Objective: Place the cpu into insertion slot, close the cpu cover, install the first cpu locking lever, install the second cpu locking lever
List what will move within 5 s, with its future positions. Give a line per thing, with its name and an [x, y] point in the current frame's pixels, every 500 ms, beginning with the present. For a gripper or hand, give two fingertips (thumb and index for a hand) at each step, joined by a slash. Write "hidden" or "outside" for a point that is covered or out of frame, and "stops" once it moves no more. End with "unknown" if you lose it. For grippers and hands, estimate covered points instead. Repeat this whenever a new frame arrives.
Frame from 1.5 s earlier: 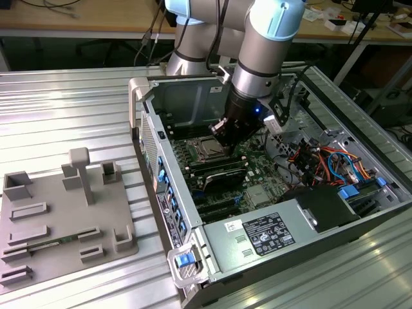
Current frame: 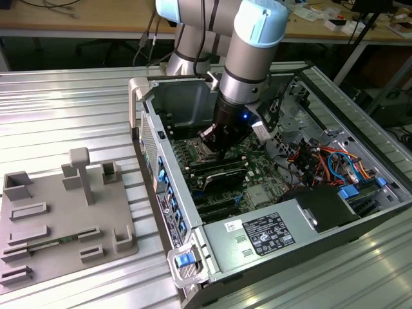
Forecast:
gripper: [219, 158]/[219, 158] [215, 160]/[215, 160] [215, 160]/[215, 160] [215, 159]/[215, 159] [215, 157]/[215, 157] [214, 157]/[214, 157] [212, 158]/[212, 158] [208, 159]/[208, 159] stops

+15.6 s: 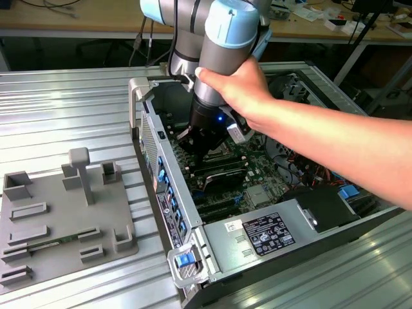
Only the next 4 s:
human hand: [197, 71]/[234, 53] [198, 51]/[238, 36] [199, 42]/[241, 27] [200, 49]/[242, 32] [200, 56]/[244, 37] [203, 63]/[246, 42] [212, 48]/[256, 29] [219, 25]/[264, 11] outside
gripper: [198, 161]/[198, 162] [194, 167]/[193, 167] [193, 167]/[193, 167] [193, 167]/[193, 167] [195, 165]/[195, 165] [205, 156]/[204, 156] [211, 151]/[211, 151] [213, 145]/[213, 145] [213, 145]/[213, 145]

